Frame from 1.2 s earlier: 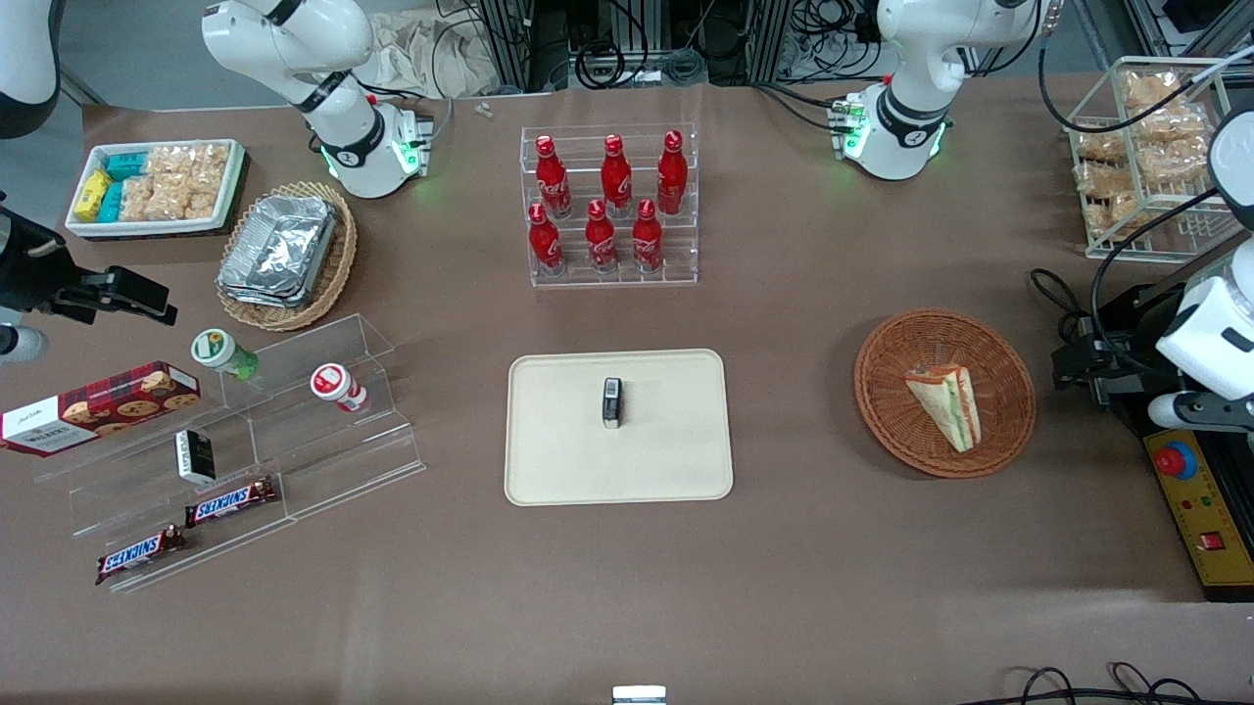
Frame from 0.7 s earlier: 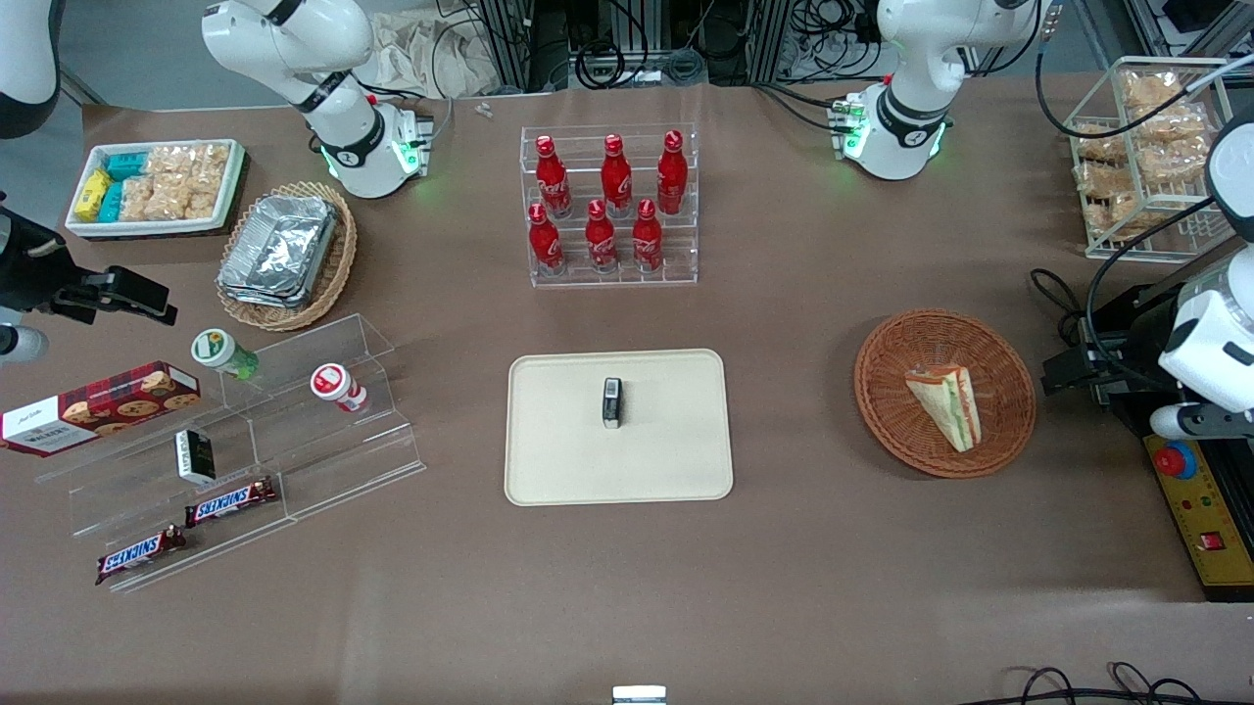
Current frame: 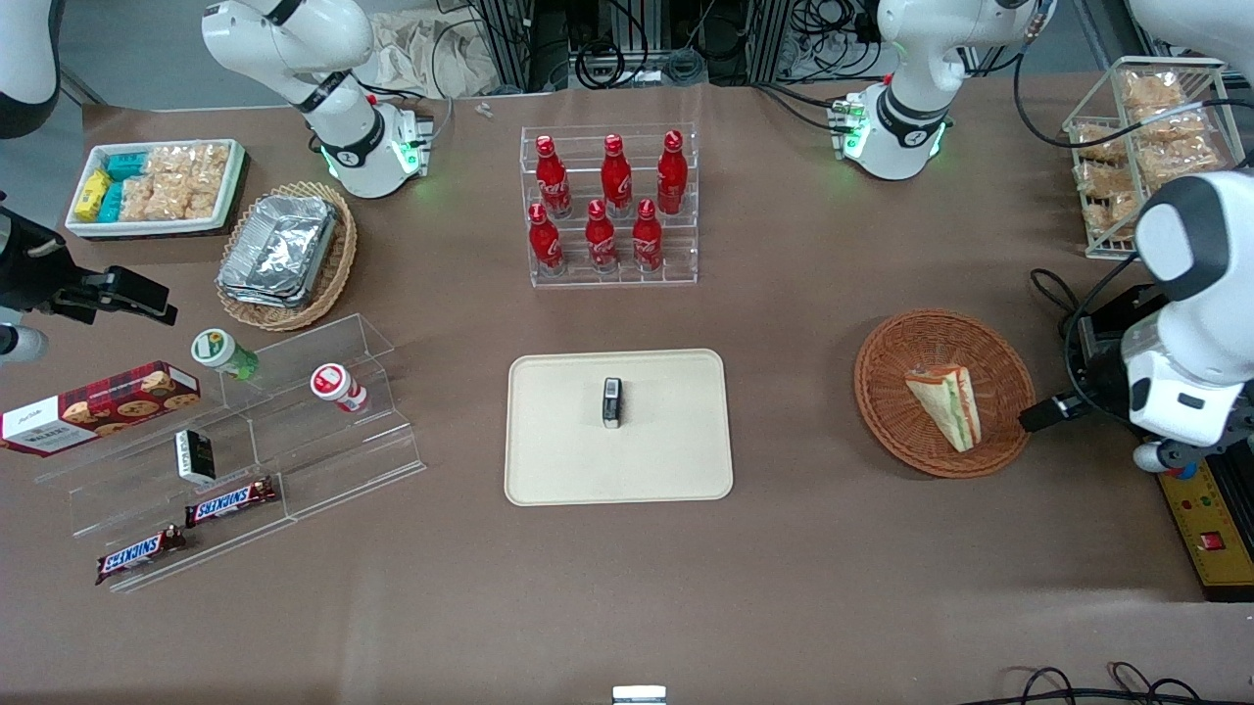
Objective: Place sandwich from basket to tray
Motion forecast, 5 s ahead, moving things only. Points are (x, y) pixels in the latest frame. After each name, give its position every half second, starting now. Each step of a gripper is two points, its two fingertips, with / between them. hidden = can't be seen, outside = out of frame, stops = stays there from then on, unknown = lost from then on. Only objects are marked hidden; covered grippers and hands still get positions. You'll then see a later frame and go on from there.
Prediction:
wrapped triangular sandwich: (946, 405) (946, 405) (946, 405) (946, 405) (949, 406) (981, 401) (1039, 372) (930, 400) (805, 450) hidden hidden
gripper: (1024, 429)/(1078, 403) (971, 414)/(1013, 386) (947, 403)/(989, 376) (937, 404)/(978, 377) (938, 405)/(956, 392) (969, 397)/(981, 388) (1058, 354)/(1072, 349) (915, 387)/(928, 383) (776, 446)/(786, 444) (710, 440)/(719, 439) (680, 433)/(692, 432)

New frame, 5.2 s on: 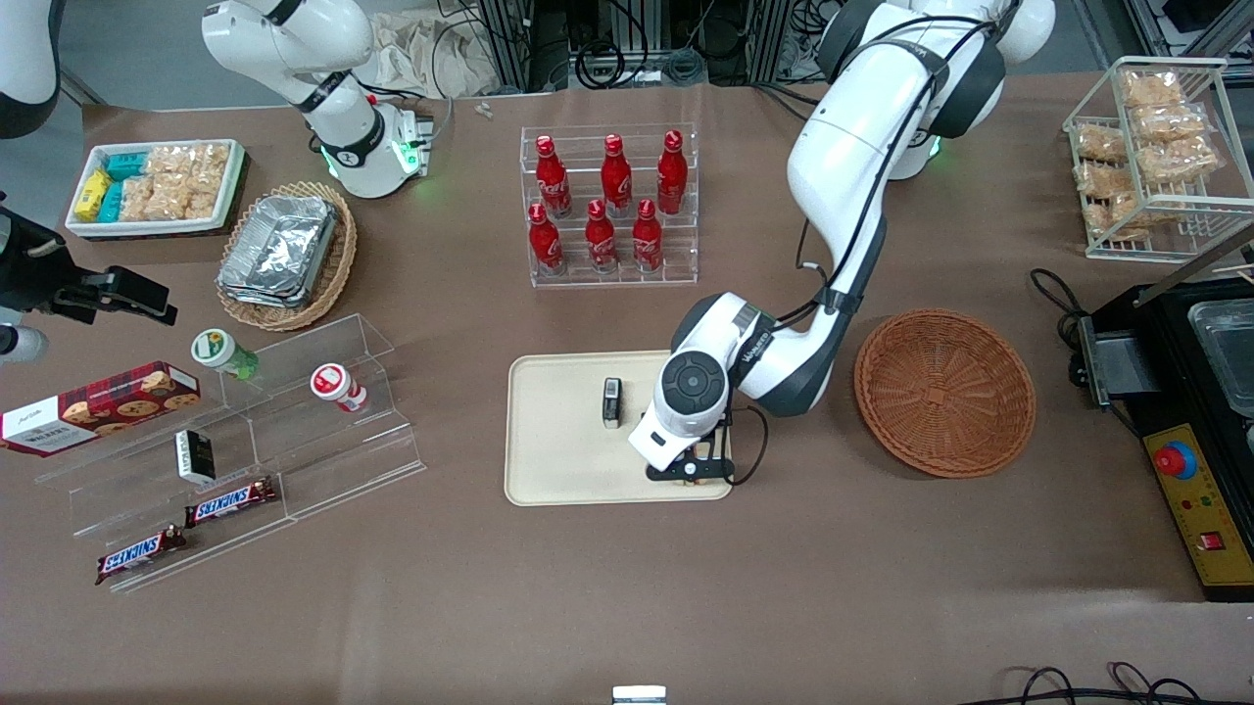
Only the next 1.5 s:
gripper: (674, 431)/(696, 429) (667, 432)/(722, 424) (800, 402)/(867, 383) (977, 329)/(1051, 317)

